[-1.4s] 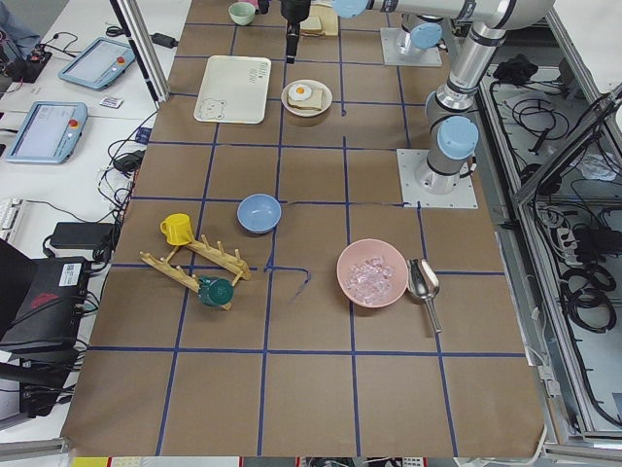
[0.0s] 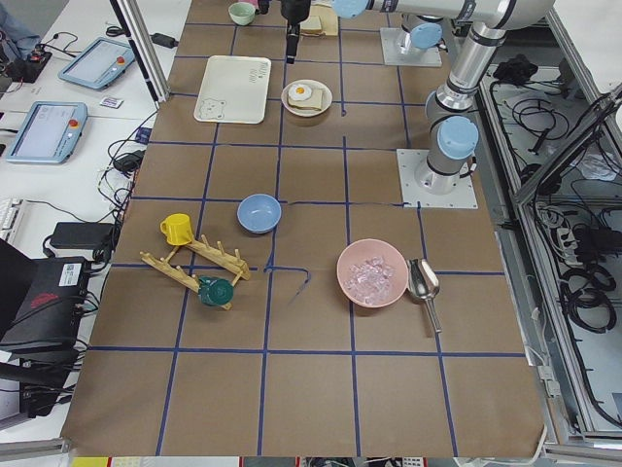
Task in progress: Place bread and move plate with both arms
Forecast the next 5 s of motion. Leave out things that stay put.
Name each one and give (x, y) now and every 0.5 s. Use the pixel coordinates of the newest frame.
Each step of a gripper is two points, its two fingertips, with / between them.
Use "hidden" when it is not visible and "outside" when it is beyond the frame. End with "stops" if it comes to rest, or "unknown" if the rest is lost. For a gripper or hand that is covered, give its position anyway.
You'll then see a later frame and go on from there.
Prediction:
robot's right gripper: outside outside outside outside outside (304, 4)/outside (302, 22)/(305, 8) (307, 29)/(311, 17) (307, 31)/(311, 20) (305, 33)/(309, 22) (302, 35)/(306, 25)

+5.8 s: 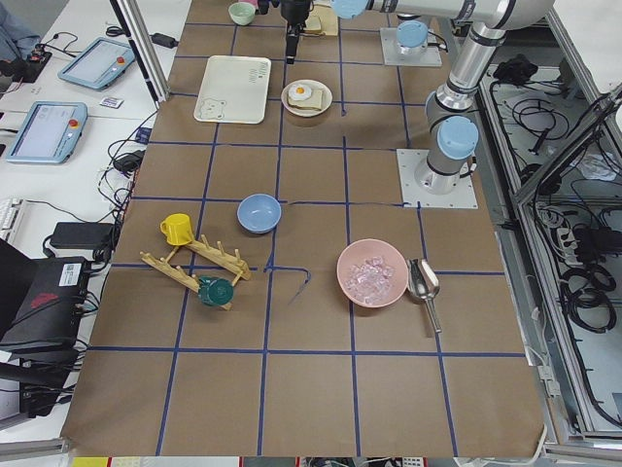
plain bread slice: (310, 24) (309, 23) (309, 25) (307, 36) (306, 48) (305, 60) (307, 75) (309, 79) (310, 83) (308, 87) (307, 91)
robot's right gripper: (302, 34)/(304, 30) (301, 30)/(302, 29) (299, 16)/(300, 16) (294, 10)/(294, 10) (294, 35)/(294, 35) (295, 63)/(295, 62) (296, 75)/(296, 75) (299, 81)/(300, 80) (299, 86)/(300, 85) (300, 90)/(301, 90) (298, 93)/(302, 88)

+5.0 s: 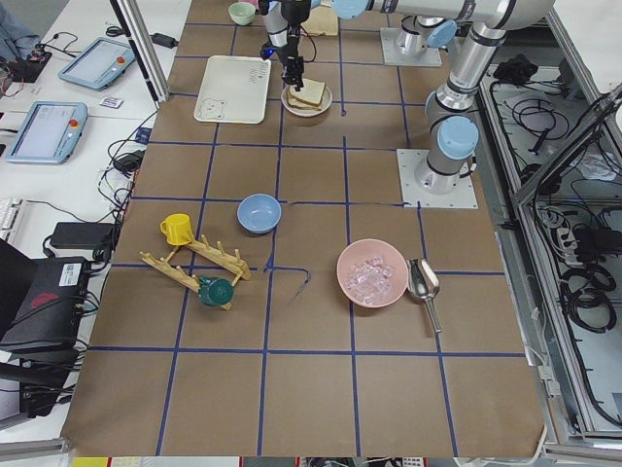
robot's left gripper: (291, 65)/(292, 44) (290, 65)/(291, 44) (290, 69)/(291, 48) (290, 87)/(288, 67) (298, 105)/(295, 85) (304, 123)/(302, 104) (308, 126)/(305, 111) (310, 123)/(308, 109) (309, 121)/(307, 108) (309, 122)/(307, 111) (307, 117)/(307, 116)
robot's right gripper: (299, 93)/(302, 88) (290, 80)/(299, 68) (290, 39)/(294, 28) (300, 10)/outside outside stops

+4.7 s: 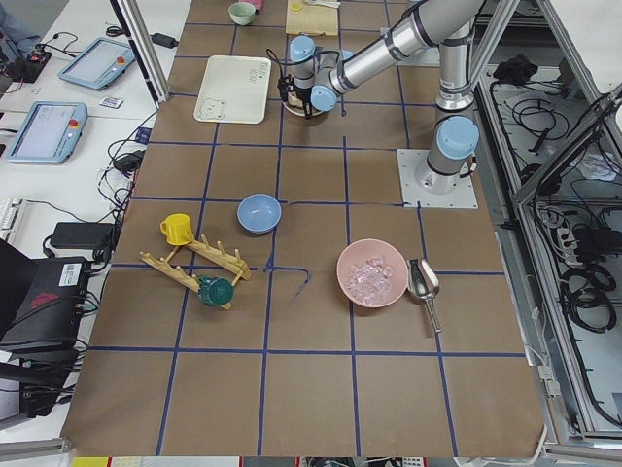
plain bread slice: (307, 91) (304, 88) (299, 85) (290, 83) (270, 81) (255, 80) (246, 81) (238, 83) stops
round cream plate: (306, 98) (303, 95) (298, 92) (289, 89) (269, 87) (255, 86) (246, 88) (238, 89) stops
bread slice with fried egg: (305, 97) (302, 94) (297, 91) (288, 89) (268, 87) (254, 86) (245, 88) (237, 89) stops
robot's left gripper: (308, 121)/(307, 114) (306, 115)/(306, 114) (303, 111)/(303, 110) (295, 107)/(295, 106) (274, 103)/(274, 102) (246, 102)/(246, 101) (236, 107)/(236, 106) (238, 106)/(238, 105) (239, 109)/(237, 99) (246, 100)/(243, 78) (273, 76)/(271, 55)

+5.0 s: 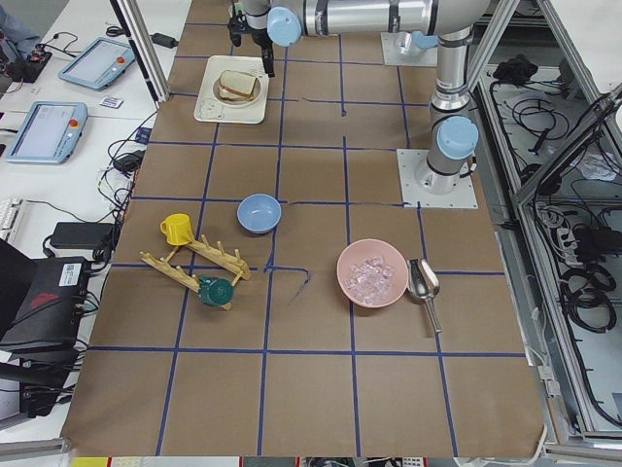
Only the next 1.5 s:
robot's left gripper: (271, 78)/(269, 56) (284, 64)/(284, 45) stops

